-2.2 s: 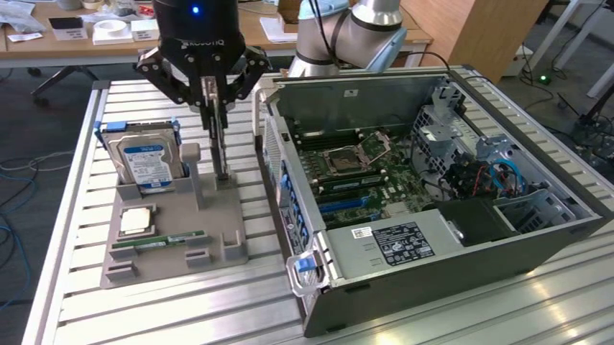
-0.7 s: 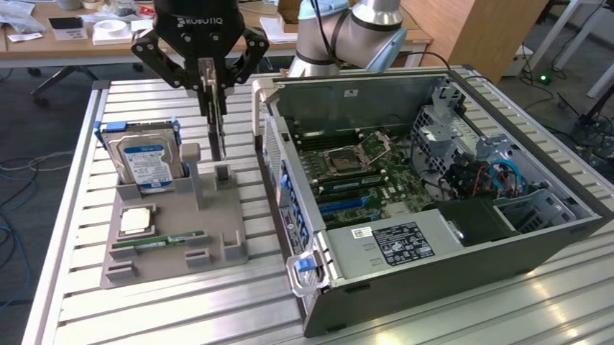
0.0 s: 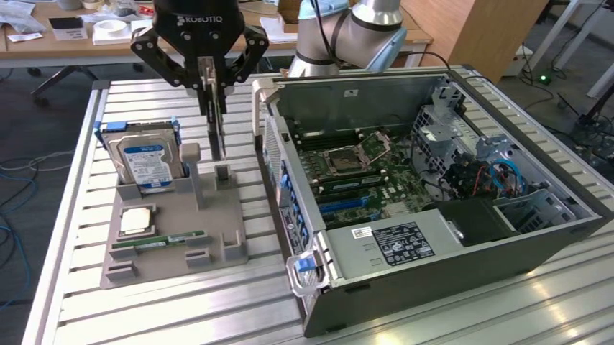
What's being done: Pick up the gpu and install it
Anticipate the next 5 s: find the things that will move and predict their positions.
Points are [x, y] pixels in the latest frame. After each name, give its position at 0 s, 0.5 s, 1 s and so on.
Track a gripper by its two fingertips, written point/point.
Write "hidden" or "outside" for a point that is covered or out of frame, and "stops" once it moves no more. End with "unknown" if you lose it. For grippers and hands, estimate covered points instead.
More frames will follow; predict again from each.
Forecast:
graphics card: [213, 110] [213, 110] [214, 109] [215, 109] [220, 109] [226, 108] [235, 108] [244, 107] [253, 107] [263, 106] [274, 105]
gripper: [220, 110]/[206, 111] [220, 110]/[206, 110] [220, 110]/[206, 110] [221, 109]/[207, 110] [226, 109]/[212, 110] [232, 108]/[218, 109] [239, 108]/[225, 109] [247, 107]/[234, 108] [256, 106]/[242, 107] [265, 106]/[252, 106] [275, 105]/[262, 105]

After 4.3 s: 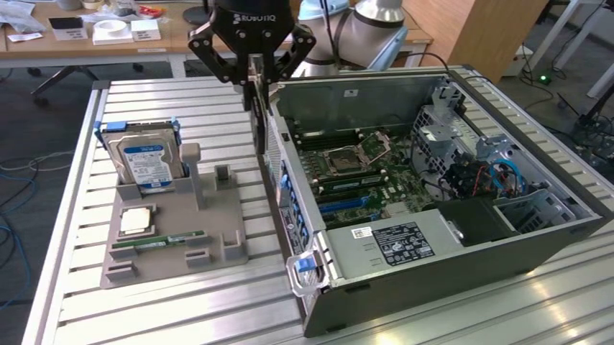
graphics card: [258, 106] [269, 106] [280, 105] [292, 104] [302, 103] [312, 102] [321, 101] [331, 100] [342, 99] [350, 98] [357, 97]
gripper: [261, 106]/[248, 107] [271, 105]/[258, 106] [281, 104]/[268, 105] [291, 103]/[278, 104] [302, 102]/[290, 103] [311, 102]/[299, 102] [320, 101]/[308, 101] [329, 100]/[317, 101] [338, 99]/[326, 100] [347, 98]/[335, 99] [355, 98]/[344, 98]

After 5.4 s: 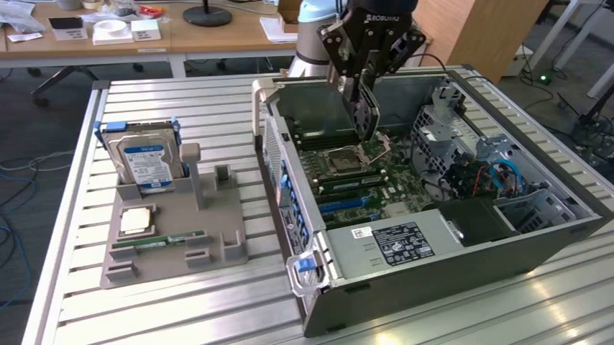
graphics card: [363, 97] [365, 96] [368, 96] [372, 96] [378, 95] [384, 94] [389, 94] [391, 94] [396, 93] [402, 92] [407, 91]
gripper: [361, 97]/[350, 98] [368, 96]/[357, 97] [368, 96]/[357, 97] [370, 96]/[359, 97] [375, 96]/[364, 96] [382, 95]/[371, 96] [387, 95]/[377, 95] [388, 95]/[378, 95] [395, 94]/[385, 95] [402, 93]/[392, 94] [408, 93]/[398, 93]

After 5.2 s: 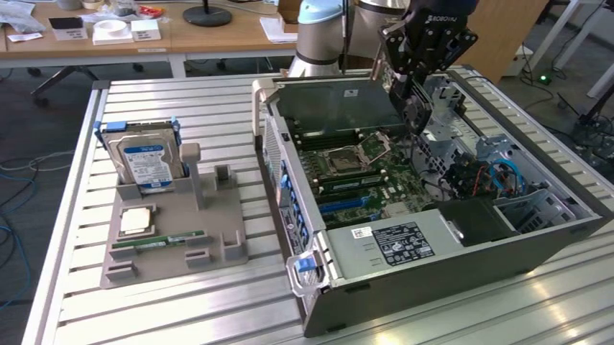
graphics card: [409, 91] [413, 90] [416, 90] [417, 90] [418, 90] [420, 90] [420, 90] [421, 90] [423, 89] [426, 89] [430, 88]
gripper: [410, 93]/[400, 93] [416, 92]/[406, 93] [418, 92]/[409, 93] [420, 92]/[410, 92] [420, 92]/[411, 92] [423, 92]/[413, 92] [423, 92]/[413, 92] [424, 92]/[414, 92] [425, 91]/[416, 92] [428, 91]/[418, 92] [434, 91]/[424, 91]

